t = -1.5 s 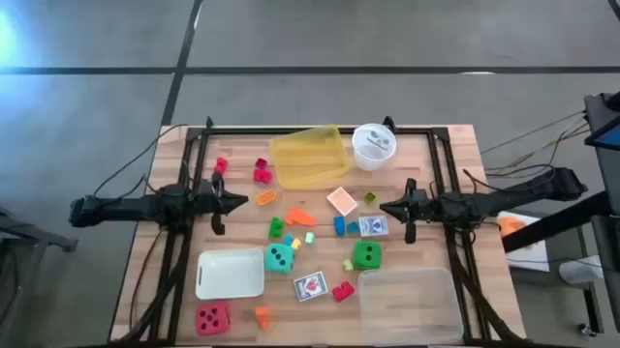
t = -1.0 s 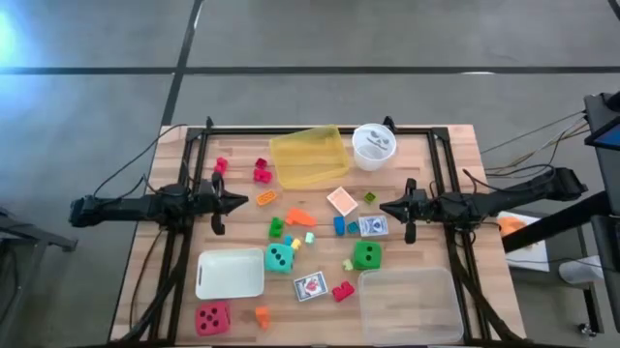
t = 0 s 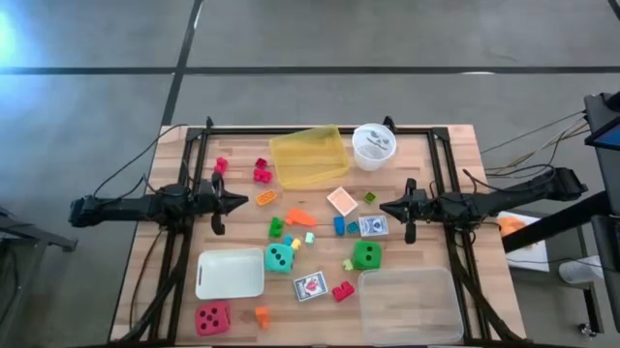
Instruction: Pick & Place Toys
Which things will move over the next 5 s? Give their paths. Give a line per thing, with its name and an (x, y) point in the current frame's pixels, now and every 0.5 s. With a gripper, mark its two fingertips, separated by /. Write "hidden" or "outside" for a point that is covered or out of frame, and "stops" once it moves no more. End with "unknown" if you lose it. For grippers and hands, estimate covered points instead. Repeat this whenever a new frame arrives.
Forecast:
robot's left gripper: (248, 199)/(248, 200) (248, 199)/(248, 200) (248, 199)/(248, 200) (248, 196)/(248, 197) (247, 193)/(247, 194) (247, 184)/(248, 187) (256, 191)/(261, 201) (256, 199)/(262, 210) (256, 197)/(262, 207) (259, 195)/(264, 206) (262, 195)/(267, 206)
robot's right gripper: (379, 207)/(379, 206) (379, 207)/(379, 206) (379, 207)/(379, 206) (379, 207)/(379, 206) (379, 207)/(379, 206) (379, 207)/(379, 206) (379, 206)/(379, 206) (379, 200)/(379, 200) (374, 197)/(374, 196) (366, 193)/(366, 193) (366, 191)/(366, 190)

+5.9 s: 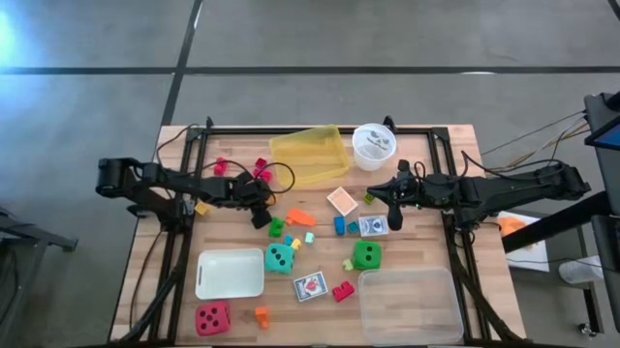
orange toy brick: (266, 199) (258, 198) (253, 210) (247, 232) (240, 259) (237, 272) stops
robot's left gripper: (263, 199)/(266, 205) (255, 200)/(258, 206) (253, 210)/(256, 216) (250, 235)/(251, 243) (238, 262)/(238, 269) (235, 270)/(236, 277) (236, 267)/(237, 275) (237, 268)/(238, 277) (236, 266)/(238, 282) (234, 268)/(237, 285) (243, 275)/(246, 293)

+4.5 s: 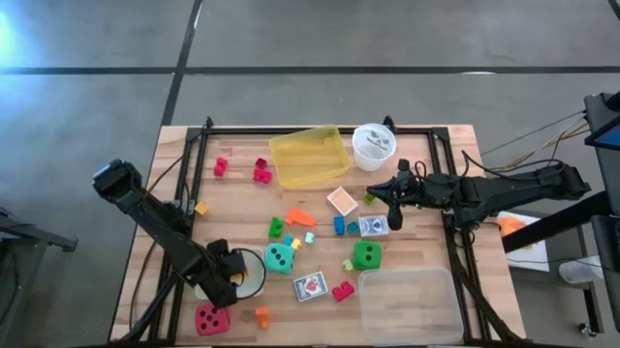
robot's left gripper: (234, 268)/(237, 285) (243, 275)/(246, 293) (268, 252)/(272, 269) (276, 229)/(280, 243) (277, 226)/(282, 240) (270, 217)/(279, 230) (271, 223)/(279, 236) (272, 226)/(279, 240) (272, 226)/(279, 239) (273, 221)/(281, 234) (276, 227)/(282, 249)

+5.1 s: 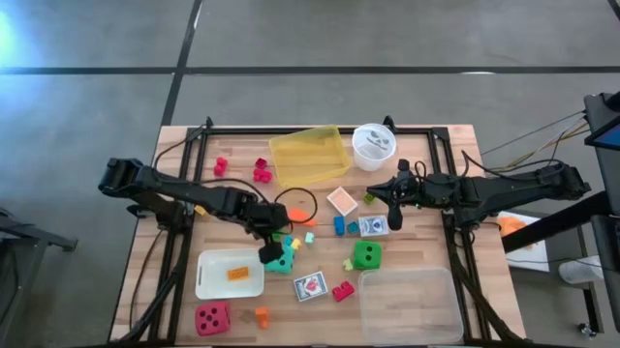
teal foam die: (279, 257) (279, 257) (279, 257) (279, 257) (279, 262) (279, 264) (280, 264) (281, 264) (280, 259) (285, 246) (293, 206)
robot's left gripper: (277, 231)/(283, 252) (275, 226)/(283, 245) (275, 234)/(279, 253) (277, 234)/(277, 254) (281, 243)/(279, 262) (282, 248)/(279, 267) (281, 254)/(280, 259) (283, 253)/(282, 259) (281, 250)/(280, 256) (288, 235)/(287, 240) (293, 194)/(294, 200)

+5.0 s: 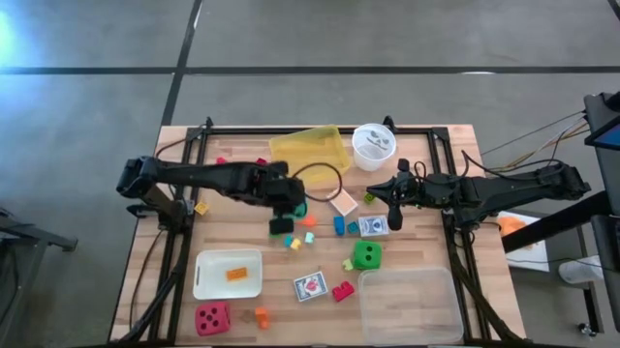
teal foam die: (293, 206) (290, 169) (290, 154) (292, 151) (291, 155) (289, 156) (288, 158) (287, 161) stops
robot's left gripper: (293, 194)/(294, 200) (286, 156)/(288, 162) (288, 142)/(290, 148) (291, 141)/(293, 146) (293, 148)/(295, 153) (289, 153)/(291, 158) (289, 157)/(290, 161) (290, 159)/(291, 164) (288, 162)/(290, 167) (288, 162)/(291, 170) (287, 157)/(293, 173)

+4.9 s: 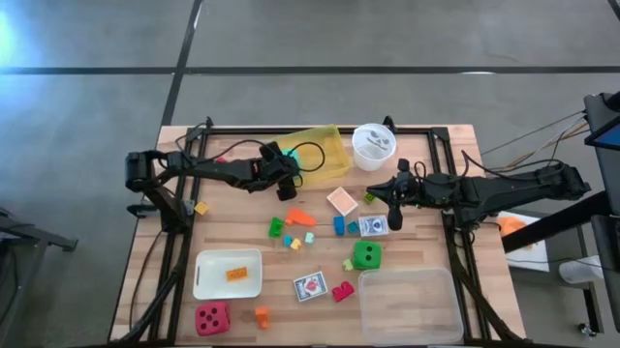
robot's left gripper: (287, 158)/(293, 173) (287, 156)/(294, 172) (285, 155)/(293, 172) (268, 163)/(281, 176) (259, 187)/(274, 196) (259, 196)/(274, 206) (266, 212)/(280, 223) (269, 214)/(283, 225) (268, 218)/(282, 229) (271, 220)/(280, 230) (276, 227)/(276, 227)

